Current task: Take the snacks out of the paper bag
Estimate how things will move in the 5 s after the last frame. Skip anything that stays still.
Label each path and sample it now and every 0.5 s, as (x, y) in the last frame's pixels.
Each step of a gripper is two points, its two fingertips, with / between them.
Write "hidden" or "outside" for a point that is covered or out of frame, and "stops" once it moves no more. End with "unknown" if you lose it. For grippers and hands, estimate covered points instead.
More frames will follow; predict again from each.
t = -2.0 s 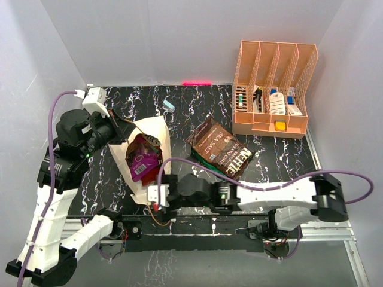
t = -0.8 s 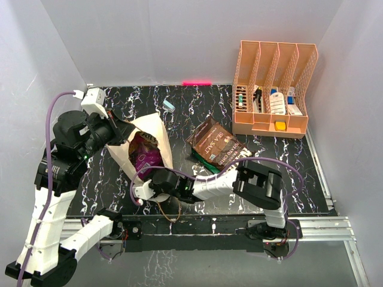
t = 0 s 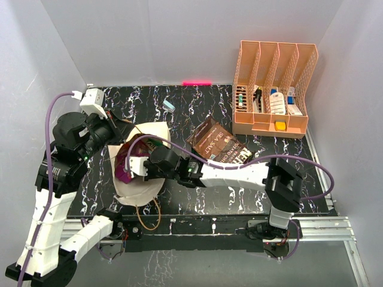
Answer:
red chip bag: (135, 160) (138, 164) (155, 163) (204, 164) (239, 165) (237, 164) (212, 131) (207, 119) (200, 122) (207, 128) (216, 134)
purple snack pouch: (130, 163) (133, 168) (140, 171) stops
robot's right gripper: (145, 165)/(145, 164) (146, 151)/(146, 149) (153, 144)/(153, 142) (223, 135)/(224, 134) (231, 141)/(232, 140) (235, 139)/(236, 138) (215, 104)/(216, 103) (206, 98)/(207, 98) (203, 92)/(204, 93) (221, 113)/(222, 113) (238, 133)/(239, 133)

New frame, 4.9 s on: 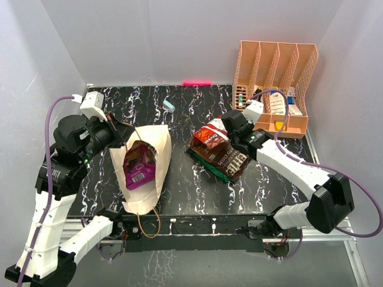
paper bag: (141, 166) (141, 166) (141, 166) (141, 166) (141, 166) (141, 166) (141, 164) (143, 161) (144, 158) (142, 160) (141, 160)
red chip bag: (215, 133) (217, 141) (218, 145) (220, 148) stops
purple snack pouch: (140, 169) (140, 169) (140, 169) (140, 169) (140, 169) (139, 168) (140, 167) (144, 165) (145, 163) (143, 163) (137, 163)
robot's right gripper: (236, 130)/(237, 130) (247, 142)/(248, 143) (248, 151)/(249, 152) (250, 155)/(254, 157) (216, 145)/(226, 143) (151, 214)/(149, 198) (145, 196)/(138, 179) (147, 177)/(142, 161) (153, 179)/(146, 163) (144, 178)/(138, 167) (143, 173)/(142, 171)

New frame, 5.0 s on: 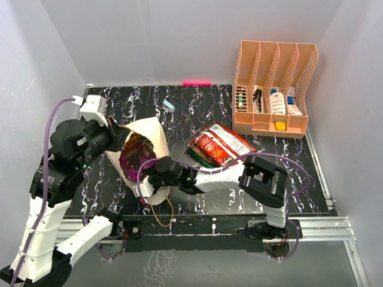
purple snack pouch: (137, 163) (138, 174) (146, 175) (147, 180) (151, 179) (152, 179) (152, 182) (154, 180) (192, 147) (229, 135) (232, 142)
orange candy pouch: hidden (133, 158) (133, 159) (138, 160) (143, 161) (144, 161) (140, 161) stops
teal candy pouch: (142, 150) (146, 153) (146, 155) (144, 158) (147, 159) (148, 159) stops
robot's left gripper: (128, 129)/(129, 129) (129, 129)/(130, 129) (131, 128)/(132, 128) (135, 129)/(136, 129) (141, 134)/(141, 134) (142, 133)/(142, 133) (139, 130)/(140, 130) (138, 129)/(138, 129) stops
robot's right gripper: (143, 173)/(142, 171) (142, 170)/(142, 168) (144, 171)/(144, 169) (142, 176)/(142, 175) (155, 200)/(151, 183) (158, 201)/(152, 185) (154, 188)/(154, 186) (162, 180)/(162, 177) (197, 152)/(199, 150) (234, 132)/(236, 131) (228, 140)/(229, 139)

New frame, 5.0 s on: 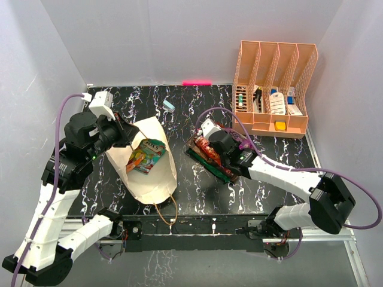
orange candy pouch: (138, 160) (138, 160) (138, 160) (138, 160) (137, 158) (137, 156) (136, 157) (136, 159) (139, 163) (149, 171) (168, 169)
robot's right gripper: (228, 139)/(230, 137) (220, 152)/(224, 149) (208, 159)/(222, 146) (170, 198)/(169, 176) (145, 179)/(142, 161) (141, 171)/(138, 156) (139, 160)/(137, 150) (139, 157)/(139, 155) (146, 160)/(146, 159) (161, 168)/(161, 166) (190, 156)/(191, 155)

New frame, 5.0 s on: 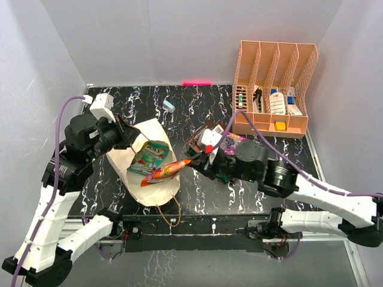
orange candy pouch: (165, 172) (200, 135) (230, 128) (225, 132) (220, 133) (219, 134) (218, 135) stops
robot's right gripper: (186, 161)/(186, 160) (219, 128)/(221, 127) (236, 120)/(237, 119) (226, 140)/(227, 139) (217, 151)/(218, 150) (214, 153)/(216, 151) (202, 160)/(213, 148) (173, 198)/(172, 179) (152, 186)/(147, 171) (148, 180)/(145, 167) (142, 173)/(142, 161)

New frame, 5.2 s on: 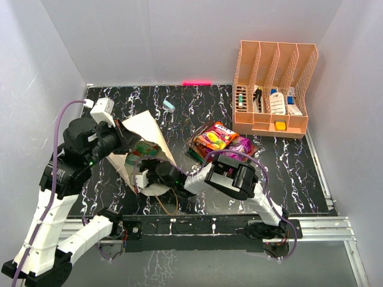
teal candy pouch: (143, 154) (143, 156) (147, 167) (151, 179) (176, 170) (207, 147) (210, 119) (212, 122) (220, 126) (223, 132) (225, 135)
robot's right gripper: (143, 166)/(142, 161) (143, 160)/(143, 159) (149, 171)/(150, 170) (154, 170)/(154, 168) (179, 155)/(180, 154) (203, 128)/(204, 127) (208, 103)/(209, 102) (211, 102)/(212, 102) (234, 111)/(235, 111) (244, 124)/(245, 124) (248, 136)/(249, 137)

